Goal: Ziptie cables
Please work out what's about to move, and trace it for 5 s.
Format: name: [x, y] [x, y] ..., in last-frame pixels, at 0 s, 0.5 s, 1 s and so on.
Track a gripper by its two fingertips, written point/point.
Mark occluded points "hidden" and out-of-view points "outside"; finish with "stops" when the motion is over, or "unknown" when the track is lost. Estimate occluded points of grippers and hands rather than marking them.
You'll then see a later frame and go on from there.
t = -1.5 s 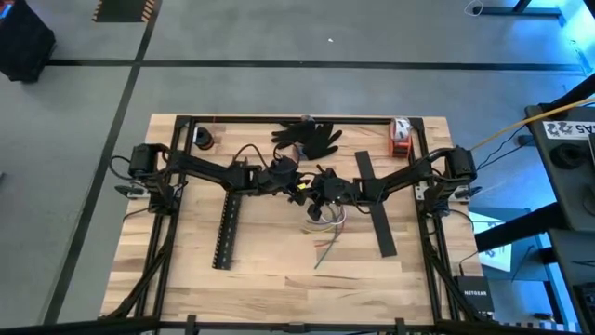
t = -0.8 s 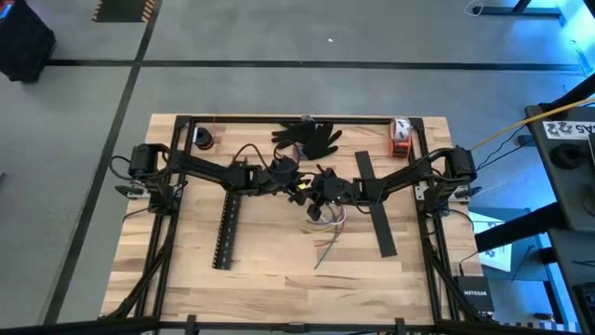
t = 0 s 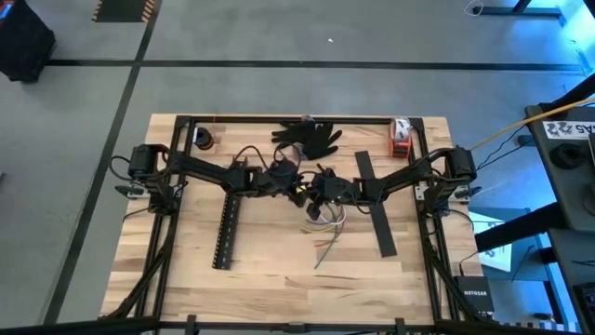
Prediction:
black zip tie: [299, 175] [299, 175] [298, 176] [300, 174] [295, 179] [292, 182] [285, 187] [281, 187] [278, 183] [281, 178] [286, 173]
robot's left gripper: [304, 179]/[309, 184] [293, 182]/[298, 188] [303, 181]/[307, 187] [307, 183]/[307, 183] [306, 159]/[306, 159] [283, 163]/[286, 167] [278, 187]/[281, 194] [284, 200]/[288, 208] [290, 197]/[295, 206] [297, 197]/[297, 198] [298, 181]/[298, 181]
robot's right gripper: [301, 191]/[301, 191] [301, 191]/[301, 191] [301, 189]/[301, 189] [301, 189]/[301, 189] [299, 201]/[299, 201] [296, 201]/[296, 201] [299, 206]/[301, 199] [311, 191]/[313, 182] [316, 190]/[316, 179] [315, 197]/[316, 186] [299, 194]/[302, 187]

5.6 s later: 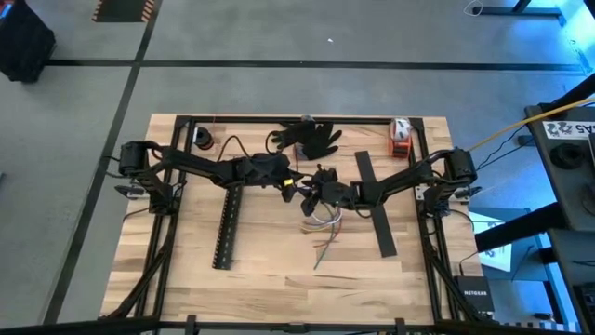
robot's left gripper: [303, 176]/[303, 176] [303, 176]/[303, 176] [310, 160]/[310, 160] [285, 179]/[286, 184] [297, 192]/[298, 198] [300, 193]/[300, 194] [300, 177]/[300, 177] [285, 173]/[287, 180] [273, 193]/[275, 201] [289, 192]/[293, 200] [298, 199]/[302, 206]
robot's right gripper: [297, 188]/[302, 183] [293, 188]/[297, 184] [297, 196]/[297, 196] [295, 199]/[296, 198] [295, 199]/[295, 198] [294, 198]/[295, 197] [292, 199]/[292, 198] [298, 197]/[302, 190] [316, 192]/[318, 181] [326, 192]/[327, 181] [328, 195]/[327, 183]

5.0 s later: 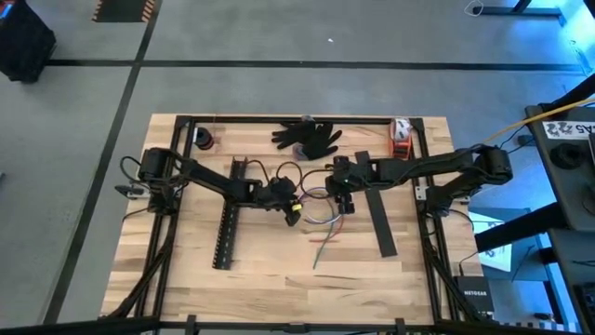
bundle of multicolored wires: [322, 215] [304, 204] [286, 193] [270, 185] [257, 182] [245, 179] [239, 177] [242, 177] [238, 180] [236, 184] [234, 188]
black zip tie: [301, 181] [295, 176] [290, 171] [278, 172] [257, 180] [237, 189] [224, 194] [223, 194] [217, 196] [218, 190] [218, 184]
robot's left gripper: [298, 199]/[302, 206] [292, 205]/[293, 207] [273, 188]/[275, 190] [254, 171]/[256, 172] [248, 185]/[250, 186] [233, 200]/[235, 201] [226, 198]/[228, 199] [239, 206]/[242, 207] [226, 211]/[229, 212] [222, 219]/[225, 220] [221, 225]/[223, 225]
robot's right gripper: [328, 195]/[327, 183] [324, 196]/[325, 184] [309, 195]/[310, 183] [295, 201]/[293, 188] [275, 178]/[280, 168] [252, 167]/[254, 156] [255, 192]/[255, 183] [240, 186]/[242, 175] [234, 170]/[237, 159] [234, 174]/[237, 163] [236, 176]/[238, 166]

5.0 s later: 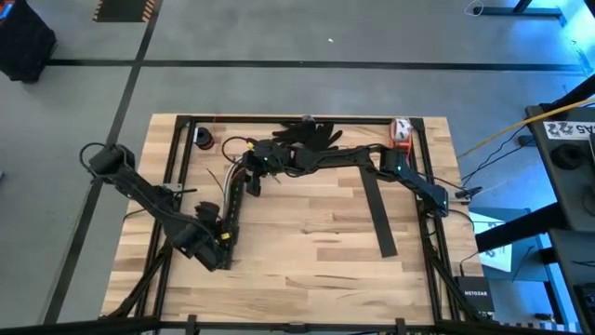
bundle of multicolored wires: [234, 188] [233, 192] [234, 194] [237, 195] [241, 195] [256, 211] [279, 230] [295, 233] stops
black slotted cable duct: [230, 215] [230, 216] [230, 218] [231, 221] [231, 225] [244, 230] [263, 233] [271, 229] [268, 230] stops
black zip tie: [218, 184] [215, 194] [212, 205] [211, 213] [212, 220] hidden hidden hidden hidden [247, 206] [246, 203]
robot's left gripper: [221, 225]/[223, 225] [219, 231]/[222, 232] [225, 240]/[229, 241] [223, 244]/[234, 248] [222, 239]/[232, 243] [228, 235]/[229, 236] [245, 238]/[245, 240] [254, 226]/[251, 234] [263, 225]/[265, 236] [258, 229]/[262, 240] [252, 229]/[255, 239]
robot's right gripper: [236, 176]/[238, 166] [241, 181]/[242, 171] [241, 182]/[242, 171] [241, 179]/[242, 168] [267, 182]/[267, 170] [288, 206]/[286, 194] [307, 217]/[306, 203] [313, 219]/[312, 205] [316, 190]/[314, 175] [343, 180]/[342, 165] [335, 188]/[336, 176]

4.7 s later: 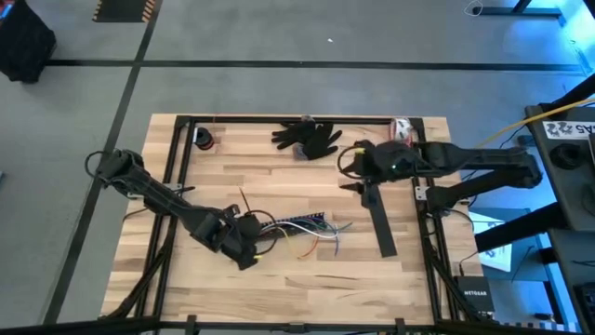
bundle of multicolored wires: [299, 234] [299, 234] [300, 233] [292, 232] [270, 231] [258, 233] [252, 238] [246, 244] stops
black slotted cable duct: [267, 231] [267, 231] [269, 228] [260, 229] [237, 230] [232, 230] [231, 234] stops
black zip tie: [247, 206] [245, 201] [249, 201] [245, 199] [232, 202] [223, 209] [213, 214] [203, 219] [202, 220] [201, 220] [201, 214]
robot's left gripper: [252, 230]/[256, 241] [255, 229]/[258, 236] [260, 230]/[260, 231] [246, 228]/[246, 228] [218, 228]/[218, 228] [198, 231]/[198, 231] [184, 233]/[184, 233] [190, 237]/[191, 244] [208, 239]/[209, 251] [207, 233]/[207, 244] [205, 240]/[204, 251]
robot's right gripper: [341, 186]/[341, 173] [333, 187]/[335, 175] [334, 187]/[335, 174] [334, 187]/[336, 174] [337, 187]/[338, 175] [337, 188]/[339, 175] [336, 187]/[338, 174] [336, 188]/[338, 175] [328, 193]/[328, 181] [302, 226]/[303, 214] [289, 233]/[291, 221]

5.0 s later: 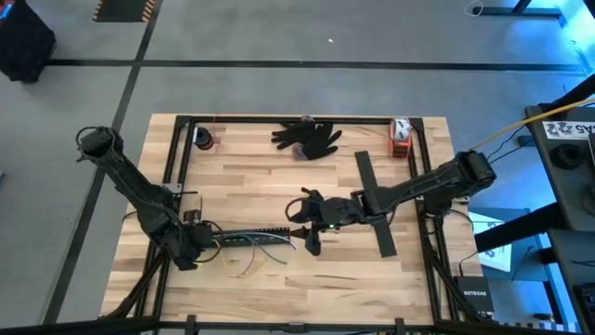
bundle of multicolored wires: [246, 244] [255, 237] [263, 230] [268, 226] stops
black slotted cable duct: [231, 238] [242, 234] [253, 229] stops
robot's left gripper: [205, 240]/[204, 251] [223, 251]/[223, 251] [247, 238]/[247, 239] stops
robot's right gripper: [289, 233]/[291, 221] [283, 239]/[285, 227] [286, 250]/[286, 237] [282, 234]/[288, 223] [303, 212]/[309, 202] [293, 217]/[297, 205] [291, 226]/[296, 215] [303, 207]/[307, 196] [307, 223]/[309, 210] [314, 215]/[317, 203] [320, 206]/[322, 195]

